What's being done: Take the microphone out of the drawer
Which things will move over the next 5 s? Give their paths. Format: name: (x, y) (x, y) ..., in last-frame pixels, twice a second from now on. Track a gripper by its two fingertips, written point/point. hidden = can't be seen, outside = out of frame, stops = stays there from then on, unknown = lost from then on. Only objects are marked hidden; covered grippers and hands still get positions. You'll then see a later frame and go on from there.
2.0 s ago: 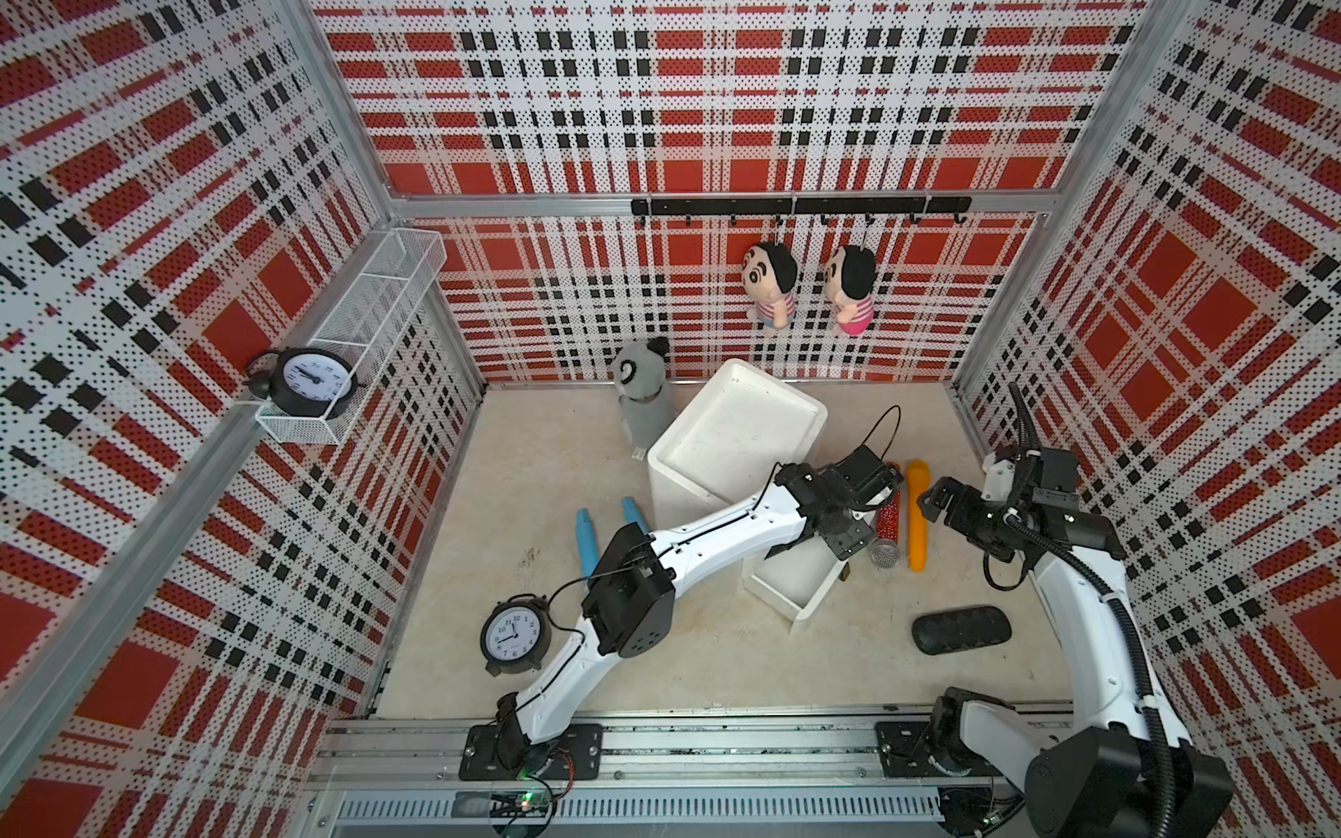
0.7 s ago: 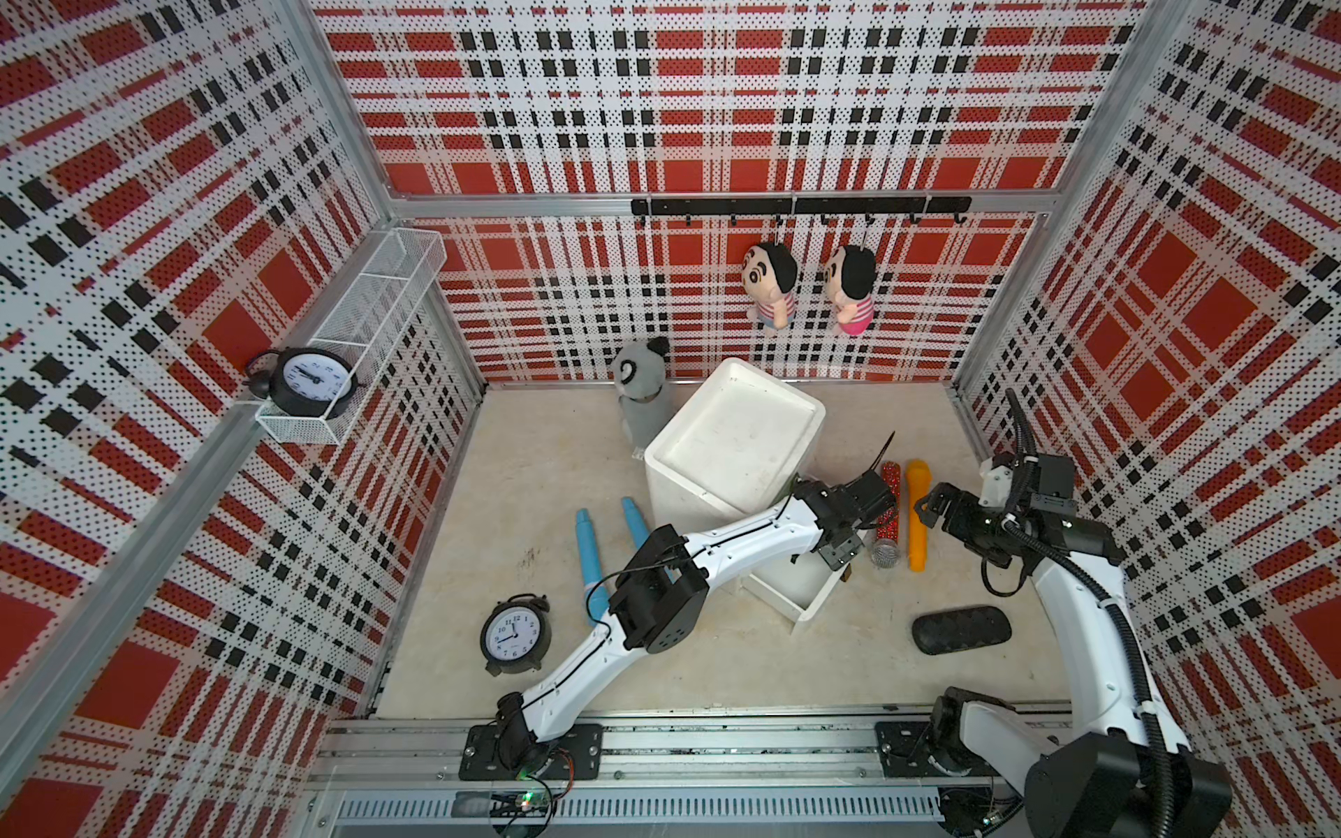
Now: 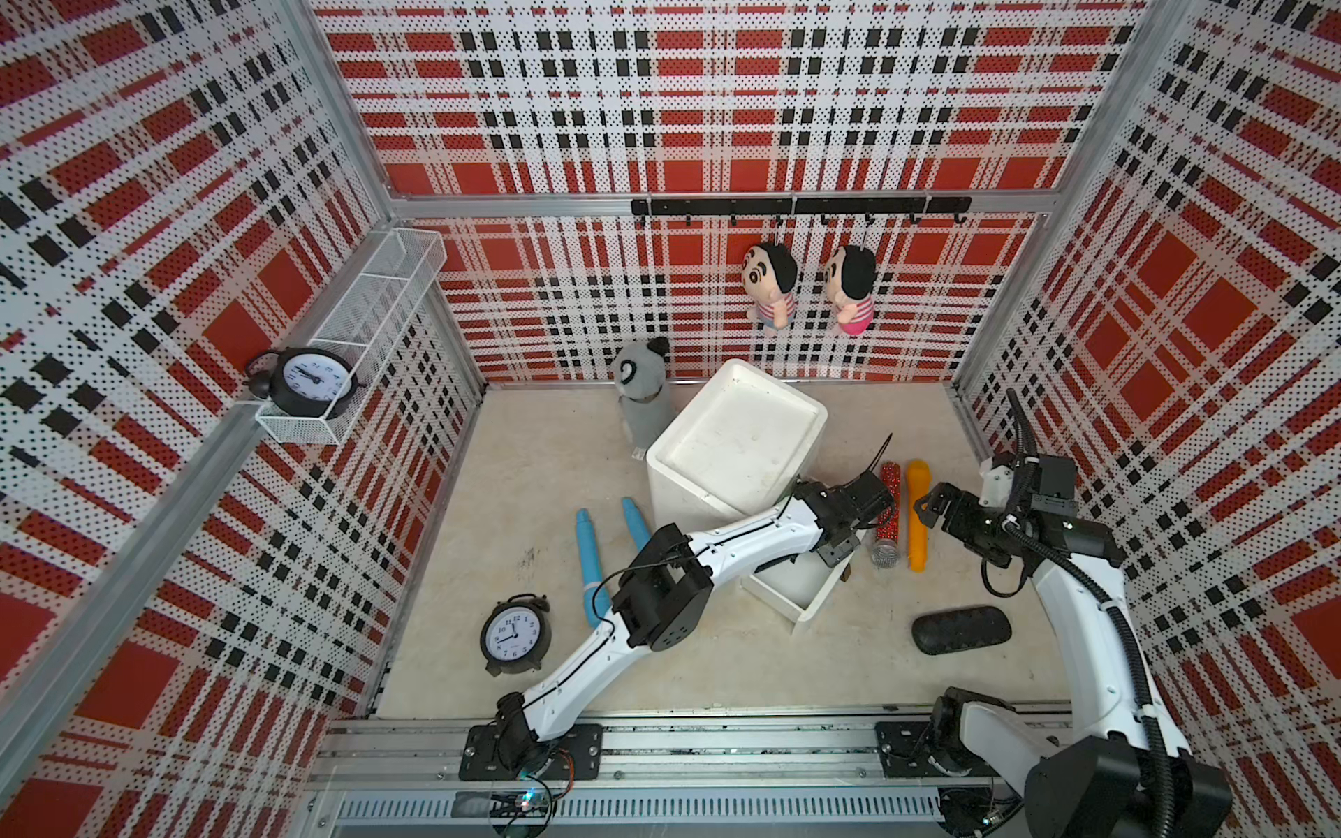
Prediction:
black microphone: (800, 543) (801, 543) (803, 543) (804, 544) (801, 543) (806, 533) (818, 493) (798, 430) (673, 391) (574, 459) (594, 526)
robot's left gripper: (810, 515)/(834, 546) (813, 522)/(832, 545) (812, 525)/(831, 547) (816, 529)/(831, 546) (814, 520)/(831, 536) (820, 502)/(838, 517) (845, 467)/(866, 481) (827, 390)/(847, 402) (668, 346)/(688, 351) (563, 431)/(585, 427) (587, 498)/(605, 490)
robot's right gripper: (918, 505)/(966, 533) (918, 504)/(966, 533) (917, 505)/(965, 533) (915, 508)/(963, 536) (914, 505)/(961, 534) (912, 504)/(958, 532) (913, 501)/(958, 529) (909, 505)/(953, 532) (905, 504)/(948, 531) stops

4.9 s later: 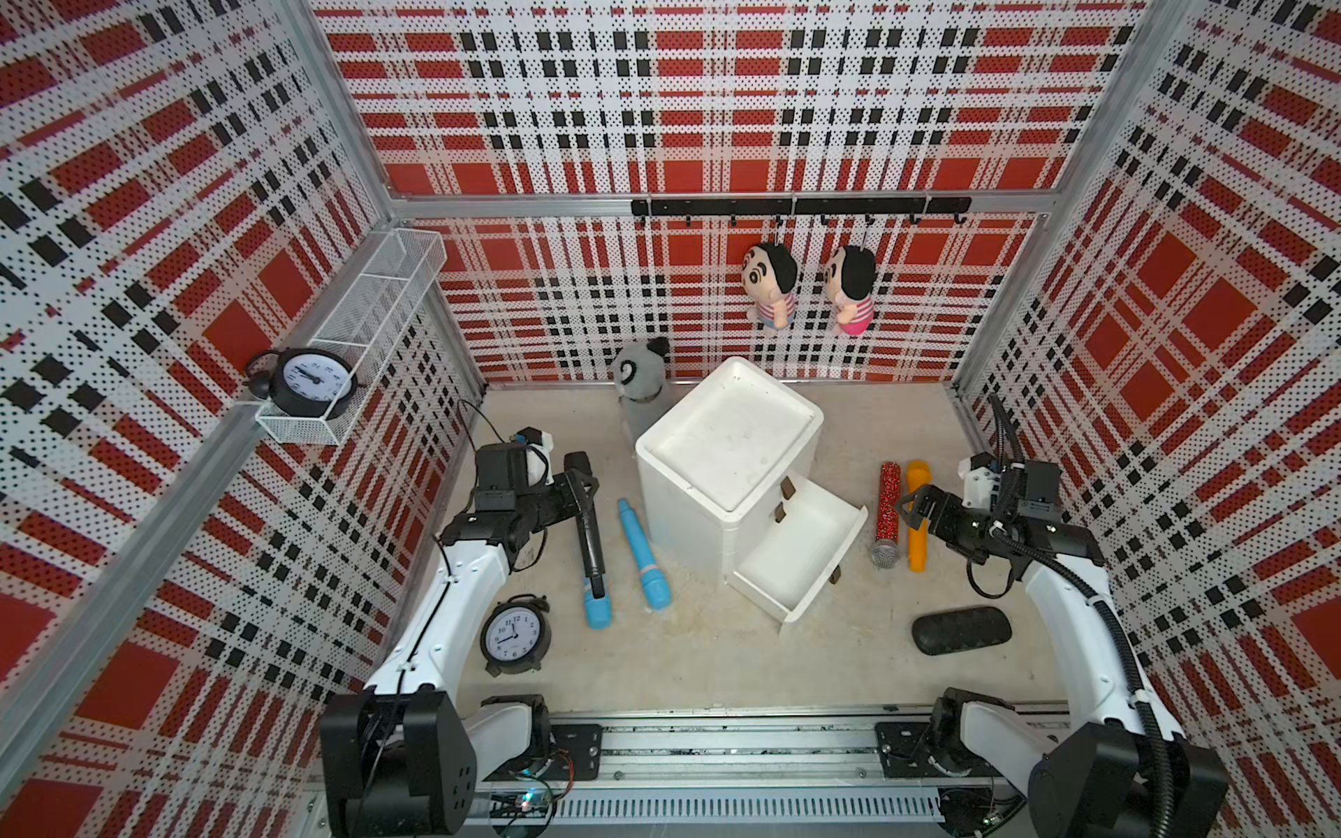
black microphone: (587, 522) (614, 538) (618, 551) (618, 559) stops
white drawer: (796, 551) (796, 551) (796, 551) (796, 551) (796, 551) (796, 551) (796, 550) (789, 546) (775, 538) (762, 531) (750, 524)
robot's left gripper: (578, 491)/(596, 484) (603, 510)/(621, 502) (607, 525)/(625, 516) (608, 534)/(626, 524) (606, 538)/(629, 525) (592, 502)/(630, 482) (574, 438)/(616, 422) (627, 403)/(669, 394) (654, 402)/(695, 397) (664, 404)/(703, 400) (669, 406)/(708, 402)
robot's right gripper: (896, 504)/(939, 529) (893, 508)/(936, 532) (893, 511)/(935, 535) (894, 510)/(937, 535) (893, 513)/(936, 538) (887, 517)/(933, 541) (855, 556)/(908, 578) (832, 577)/(885, 599) (814, 560)/(863, 584) (801, 549)/(847, 573) (786, 534)/(827, 557)

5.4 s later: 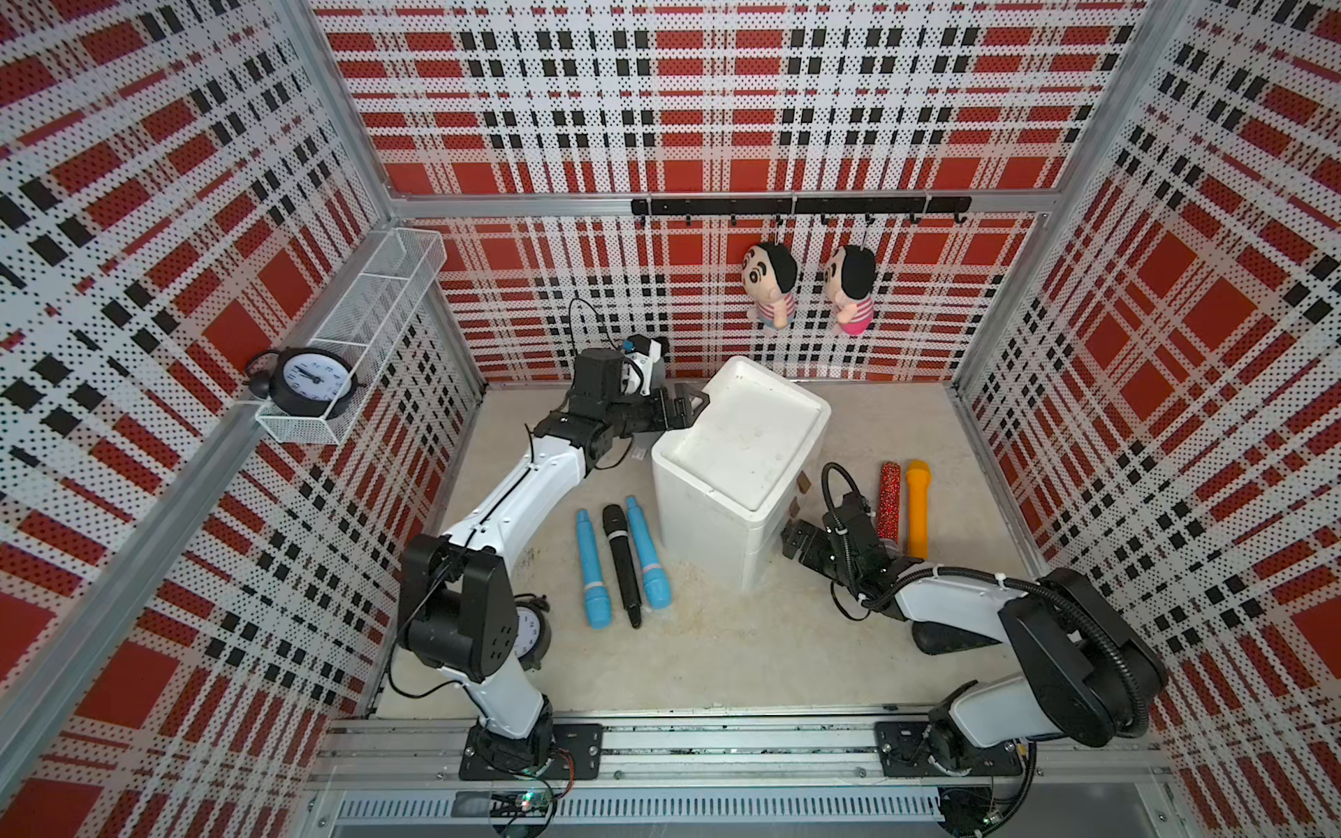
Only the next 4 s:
robot's left gripper: (671, 405)/(709, 402) (656, 402)/(694, 397) (551, 390)/(593, 372) (493, 424)/(541, 401) (503, 467)/(549, 445) (508, 509)/(561, 495) (512, 502)/(566, 491) stops
robot's right gripper: (783, 534)/(824, 555) (833, 495)/(879, 518) (881, 463)/(930, 485) (892, 453)/(944, 471) (900, 447)/(953, 464) (899, 440)/(953, 452) (887, 459)/(940, 464) (879, 490)/(932, 490) (859, 510)/(911, 501)

